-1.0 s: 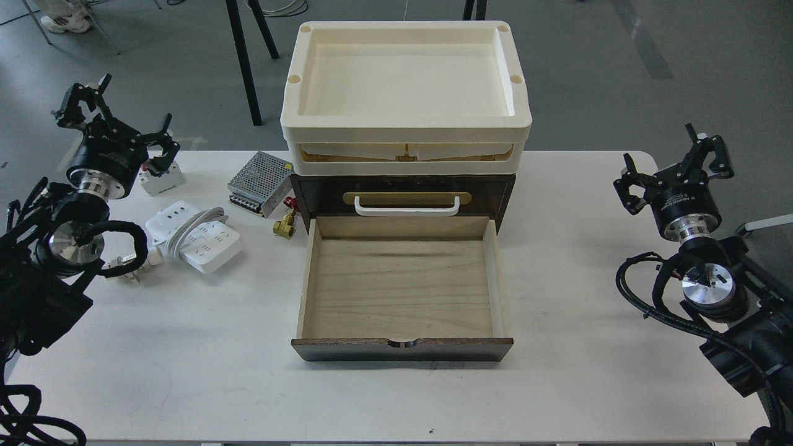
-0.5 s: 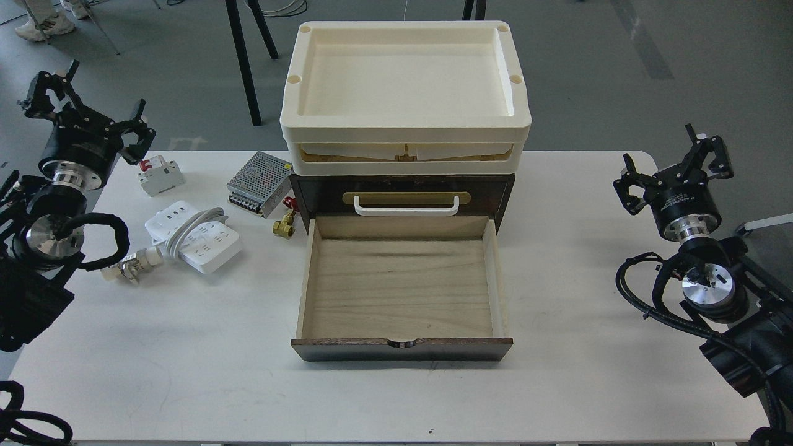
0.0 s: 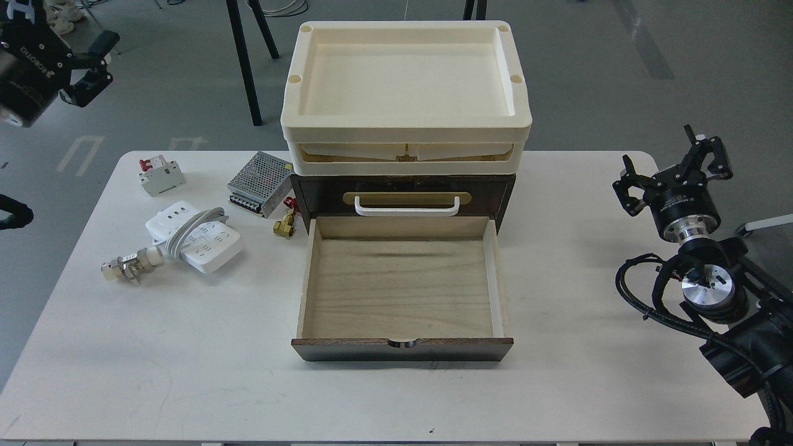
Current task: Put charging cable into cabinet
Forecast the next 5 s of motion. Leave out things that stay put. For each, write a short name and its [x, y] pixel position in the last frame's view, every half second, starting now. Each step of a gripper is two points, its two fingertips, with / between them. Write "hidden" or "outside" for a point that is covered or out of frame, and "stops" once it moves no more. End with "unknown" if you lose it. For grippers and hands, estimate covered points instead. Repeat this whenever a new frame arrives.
white power strip with coiled cable: [193, 237] [193, 237] [194, 237] [196, 236] [203, 219] [156, 139] [169, 5] [392, 102] [439, 232] [437, 280] [416, 274]
robot's left gripper: outside/[119, 38] [231, 148]/[195, 147] [209, 223]/[175, 208] [200, 224]/[186, 219] [194, 212]/[194, 212] [136, 124]/[136, 124] outside [381, 72]/[381, 72] [488, 242]/[488, 242] [436, 255]/[435, 254] [405, 261]/[403, 257]

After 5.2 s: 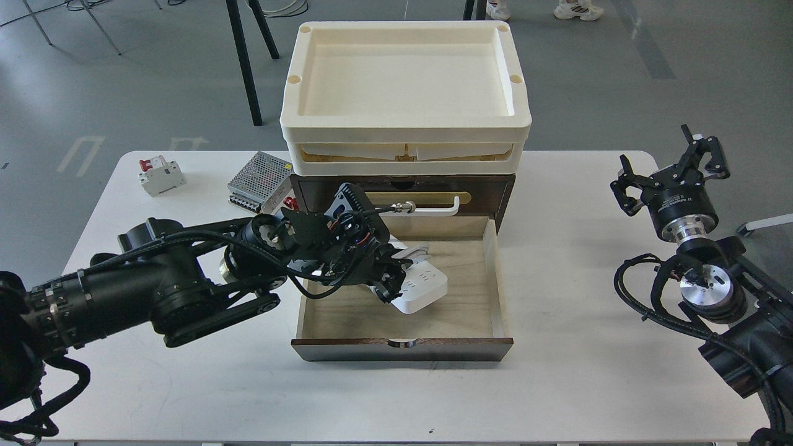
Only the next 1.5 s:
white power strip with coiled cable: [410, 274] [404, 291] stops
robot's left gripper: [413, 271]/[396, 243] [469, 267]/[440, 231] outside outside

